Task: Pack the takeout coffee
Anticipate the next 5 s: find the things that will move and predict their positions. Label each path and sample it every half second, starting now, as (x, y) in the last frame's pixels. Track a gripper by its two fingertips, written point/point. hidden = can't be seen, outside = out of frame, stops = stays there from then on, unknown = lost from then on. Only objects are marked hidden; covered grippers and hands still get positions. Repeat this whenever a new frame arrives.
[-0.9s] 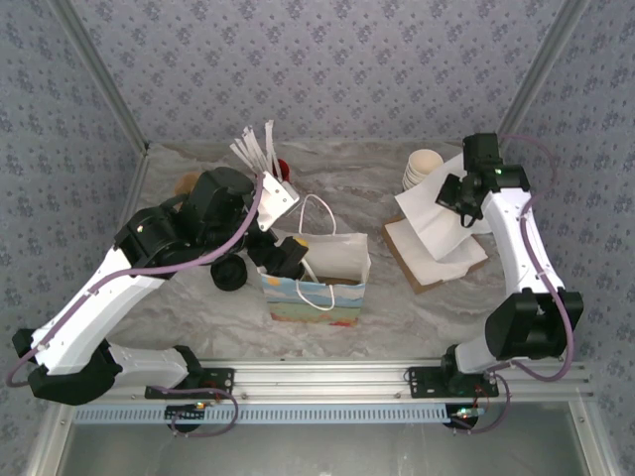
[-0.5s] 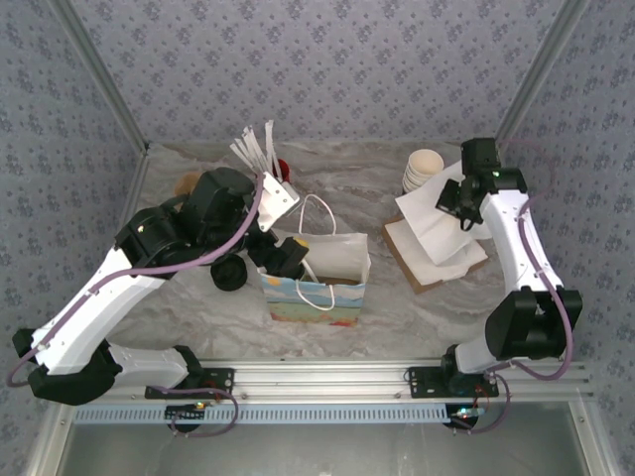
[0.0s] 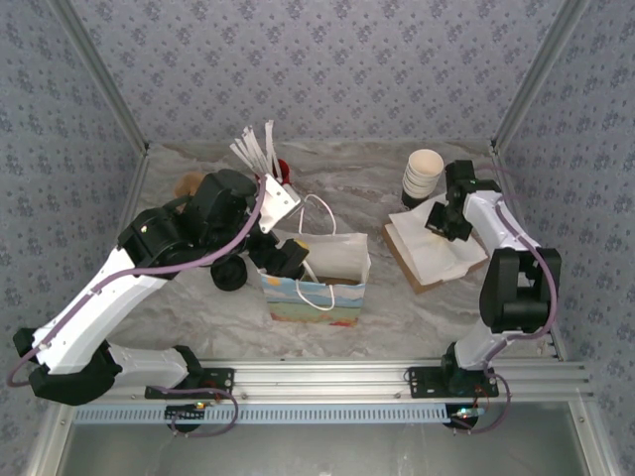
white paper napkin: (438, 239) (440, 200) (428, 162) (366, 184) (324, 230) (315, 252) (313, 258) (311, 259) (309, 261) (314, 260) (315, 260)
robot's left gripper: (277, 215)/(304, 246) (275, 215)/(302, 246) (265, 210)/(295, 240) (254, 205)/(288, 234) (243, 210)/(279, 234) (231, 216)/(267, 234) (230, 218)/(265, 235) (231, 219)/(266, 237) (232, 222)/(267, 239) (238, 223)/(272, 240) (207, 203)/(248, 210)
robot's right gripper: (440, 233)/(440, 233) (445, 196)/(446, 196) (452, 156)/(453, 157) (389, 179)/(390, 179) (341, 223)/(342, 223) (323, 247)/(324, 247) (321, 262)/(321, 262) (323, 268)/(324, 267) (323, 277)/(330, 270) (323, 246)/(336, 234) (372, 222)/(393, 216)

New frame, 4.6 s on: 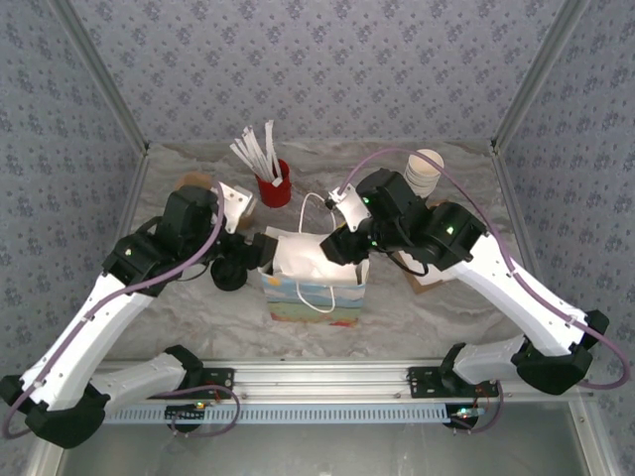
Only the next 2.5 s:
robot's left gripper: (239, 222)/(273, 240) (189, 200)/(230, 200) (149, 245)/(183, 228) (161, 248)/(195, 237) (172, 239)/(205, 231) (171, 231)/(204, 224)
robot's right gripper: (324, 245)/(337, 234) (393, 213)/(421, 210) (442, 238)/(479, 249) (442, 234)/(476, 244) (425, 225)/(460, 228) (425, 226)/(459, 228)

